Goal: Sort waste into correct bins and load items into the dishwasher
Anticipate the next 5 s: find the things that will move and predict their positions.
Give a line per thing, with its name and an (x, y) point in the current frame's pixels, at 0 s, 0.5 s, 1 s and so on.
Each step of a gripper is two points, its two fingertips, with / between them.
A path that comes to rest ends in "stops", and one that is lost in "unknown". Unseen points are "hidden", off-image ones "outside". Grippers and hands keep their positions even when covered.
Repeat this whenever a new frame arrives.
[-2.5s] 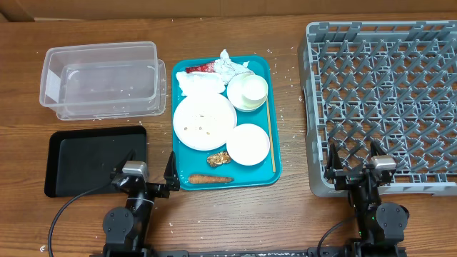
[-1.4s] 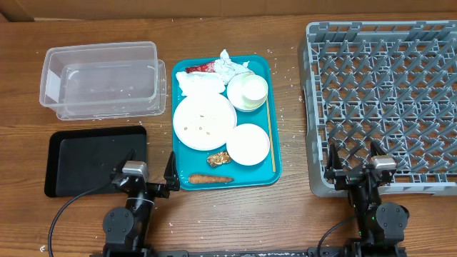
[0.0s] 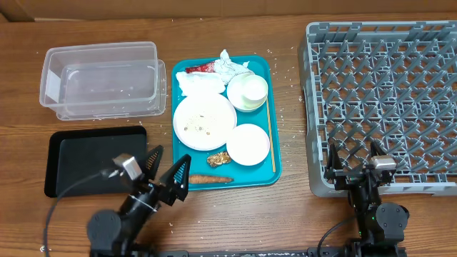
robot's left gripper: (162, 146)/(188, 154) (174, 122)/(203, 117) (212, 137)/(247, 140) (211, 141)/(245, 145) (211, 133)/(236, 137) (218, 126)/(238, 129) (226, 113)/(247, 115) (197, 69)/(220, 68) (183, 70)/(205, 66) (190, 77)/(208, 72) (196, 79)/(211, 73)

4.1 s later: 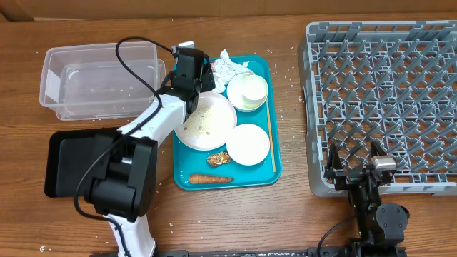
folded white napkin: (200, 84) (200, 84) (200, 82) (199, 76) (197, 70) (168, 80) (131, 94) (109, 102) stops
robot's left gripper: (185, 75)/(207, 70) (190, 78)/(209, 72) (200, 78)/(208, 74) (204, 78)/(204, 78) (191, 45)/(191, 45) (107, 34)/(108, 34) (102, 53)/(135, 37) (196, 66)/(226, 69) (199, 64)/(225, 66) (215, 71)/(237, 77) (222, 72)/(228, 74)

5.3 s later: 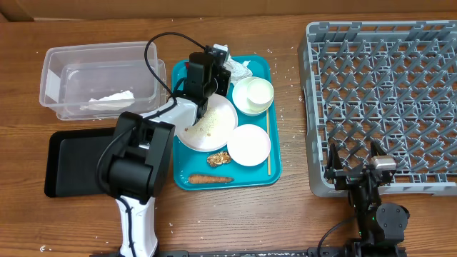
crumpled white napkin: (233, 67) (233, 67) (232, 65) (230, 62) (224, 35) (135, 55) hidden (108, 83) stops
robot's left gripper: (225, 68)/(225, 68) (210, 45)/(236, 51) (215, 71)/(234, 75) (224, 71)/(225, 71) (218, 28)/(218, 28) (124, 38)/(125, 38) (119, 61)/(151, 47) (201, 47)/(229, 57) (184, 57)/(211, 66) (186, 65)/(211, 74) (199, 70)/(200, 70)

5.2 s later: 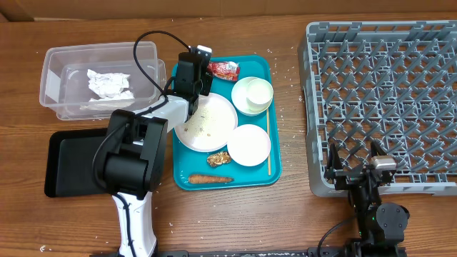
red wrapper: (220, 70) (222, 71) (222, 72) (222, 72) (222, 72) (222, 72) (221, 71) (220, 68) (220, 56) (192, 56) (138, 82)
robot's left gripper: (199, 70)/(200, 70) (195, 53)/(217, 56) (197, 66)/(211, 55) (197, 75)/(207, 60) (191, 72)/(199, 58) (197, 74)/(205, 60) (202, 77)/(209, 66) (207, 65)/(207, 65) (211, 60)/(211, 60) (180, 55)/(180, 55) (90, 85)/(94, 77)

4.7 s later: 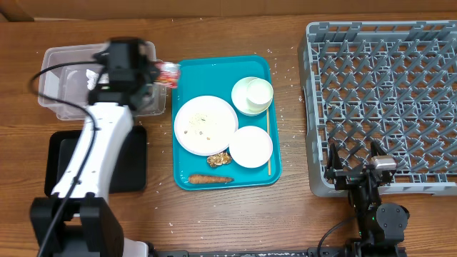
red wrapper: (161, 74) (117, 90) (108, 94) stops
robot's left gripper: (136, 73)/(137, 73) (79, 104)/(94, 72) (92, 118)/(111, 87) (110, 141)/(139, 114) (170, 140)/(204, 129) (121, 140)/(151, 116) (108, 144)/(135, 117) stops
robot's right gripper: (332, 145)/(371, 142) (332, 145)/(371, 142) (332, 145)/(371, 142) (332, 145)/(371, 142) (332, 145)/(371, 142) (332, 145)/(371, 142) (318, 153)/(352, 135) (357, 157)/(382, 133) (293, 60)/(327, 50) (224, 92)/(254, 77) (228, 96)/(251, 89)

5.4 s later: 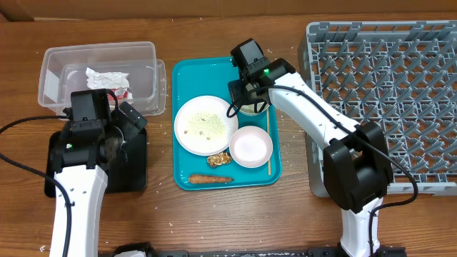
white cup: (259, 93) (259, 93) (300, 64) (380, 44) (380, 57) (371, 62) (380, 62) (378, 61) (380, 59) (395, 52) (401, 43)
robot's right gripper: (235, 98)/(251, 93) (243, 93)/(244, 93) (309, 44)/(309, 44) (393, 42)/(393, 42) (404, 51)/(404, 51) (384, 56)/(384, 56) (396, 57)/(396, 57) (386, 56)/(386, 56) (395, 58)/(395, 58) (419, 65)/(418, 66) (420, 72)/(419, 76)

